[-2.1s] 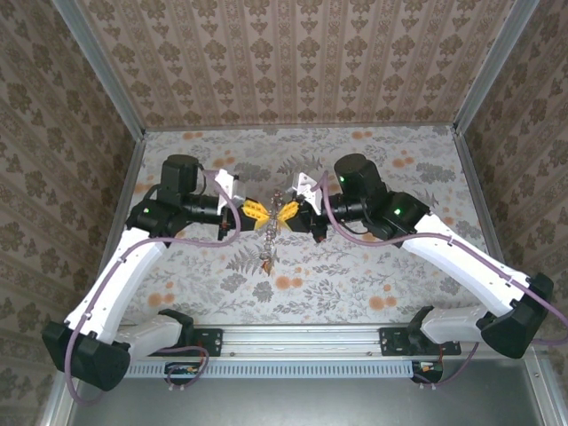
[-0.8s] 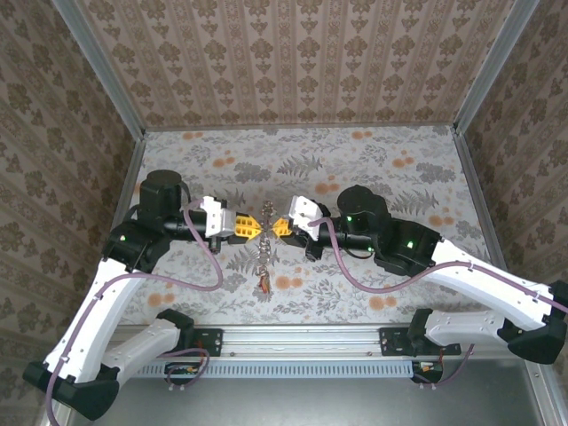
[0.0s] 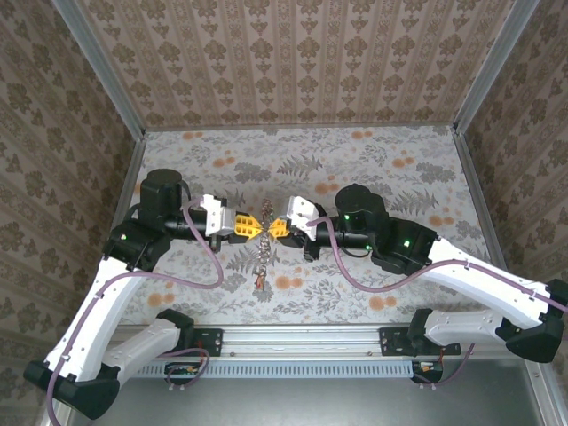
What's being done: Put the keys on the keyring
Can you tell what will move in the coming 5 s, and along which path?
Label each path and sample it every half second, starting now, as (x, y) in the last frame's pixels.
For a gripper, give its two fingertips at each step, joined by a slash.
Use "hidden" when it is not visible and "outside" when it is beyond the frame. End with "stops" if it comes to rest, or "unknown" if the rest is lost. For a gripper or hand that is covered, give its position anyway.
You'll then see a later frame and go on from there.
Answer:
robot's right gripper: (270, 230)/(271, 230) (270, 230)/(270, 229) (272, 229)/(272, 229) (272, 227)/(272, 227) (268, 226)/(269, 226) (268, 224)/(268, 224) (268, 224)/(269, 223) (269, 222)/(269, 221) (270, 222)/(270, 221) (271, 220)/(271, 220) (276, 215)/(276, 215)

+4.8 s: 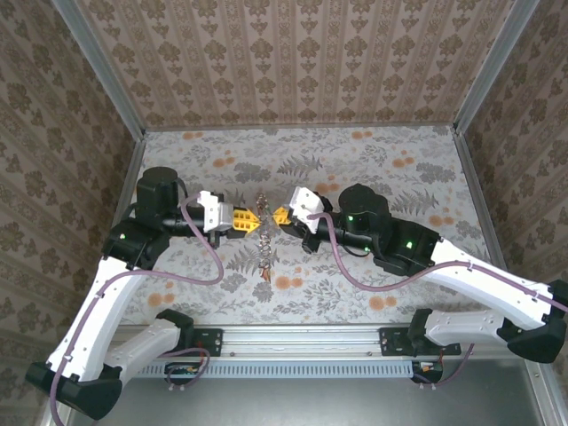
key with yellow tag: (276, 222) (275, 229) (279, 234) (282, 233) (279, 237) (276, 237) (274, 237) (272, 237) (271, 236) stops
robot's right gripper: (275, 215)/(276, 215) (276, 222)/(276, 222) (278, 230)/(278, 229) (283, 226)/(283, 225) (280, 233)/(280, 232) (275, 233)/(275, 232) (273, 231)/(273, 231) (272, 231)/(272, 231) (271, 231)/(271, 231) (269, 231)/(270, 231) (266, 230)/(266, 230)

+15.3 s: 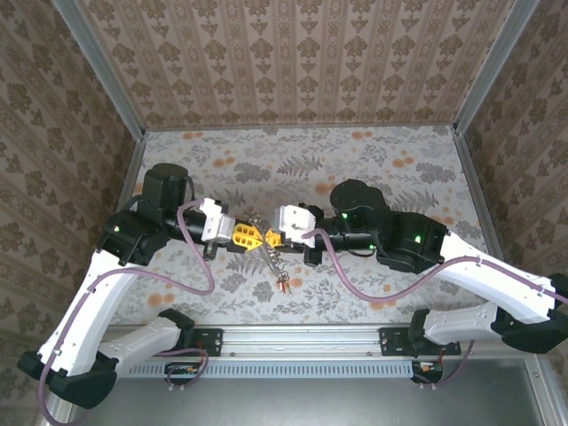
metal keyring holder with rings and keys: (266, 248) (266, 249) (267, 249) (267, 249) (266, 247) (265, 246) (266, 245) (267, 243) (257, 225) (239, 217) (221, 208)
key with yellow tag: (271, 243) (271, 246) (272, 247) (273, 246) (273, 245) (273, 244) (274, 241) (284, 318) (284, 325) stops
robot's left gripper: (263, 243)/(263, 243) (263, 244)/(263, 244) (263, 244)/(263, 244) (263, 243)/(263, 243) (262, 241)/(262, 241) (262, 238)/(262, 238) (262, 236)/(262, 236) (261, 236)/(261, 236) (253, 217)/(253, 217) (231, 204)/(231, 204) (217, 201)/(217, 201)
robot's right gripper: (267, 238)/(267, 238) (266, 240)/(266, 239) (268, 240)/(268, 240) (269, 239)/(269, 238) (269, 238)/(269, 238) (270, 237)/(270, 237) (273, 235)/(273, 235) (282, 236)/(284, 227) (303, 235)/(314, 216) (303, 311)/(311, 293) (278, 323)/(282, 308)

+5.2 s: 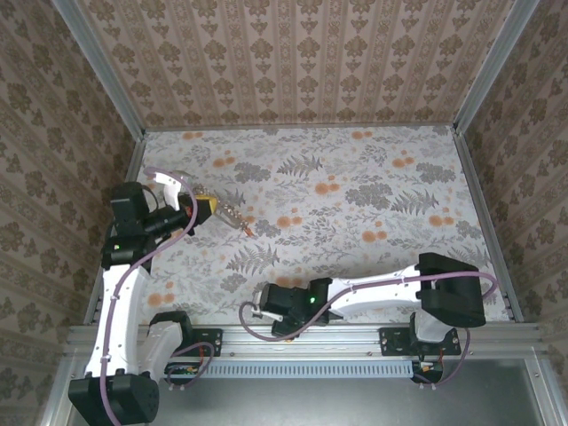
metal keyring holder with rings and keys: (214, 204) (213, 203) (212, 203) (211, 203) (210, 203) (211, 203) (216, 205) (243, 229) (262, 244) (268, 246) (271, 246)
key with yellow tag: (287, 328) (286, 328) (288, 323) (293, 302) (295, 303) (298, 296) (298, 279) (300, 245) (286, 233) (280, 234) (276, 236)
robot's left gripper: (215, 200)/(215, 200) (214, 199)/(214, 199) (213, 199)/(213, 199) (212, 198)/(212, 198) (212, 198)/(212, 198) (212, 198)/(212, 198) (217, 200)/(217, 200) (244, 221)/(244, 221) (261, 237)/(261, 237) (265, 236)/(265, 236) (268, 236)/(268, 236)
robot's right gripper: (278, 329)/(282, 314) (276, 329)/(278, 317) (281, 317)/(282, 313) (287, 296)/(289, 291) (290, 294)/(291, 293) (295, 286)/(295, 286) (294, 276)/(294, 275) (297, 237)/(297, 237) (285, 220)/(285, 219) (276, 225)/(276, 225) (274, 232)/(274, 232)

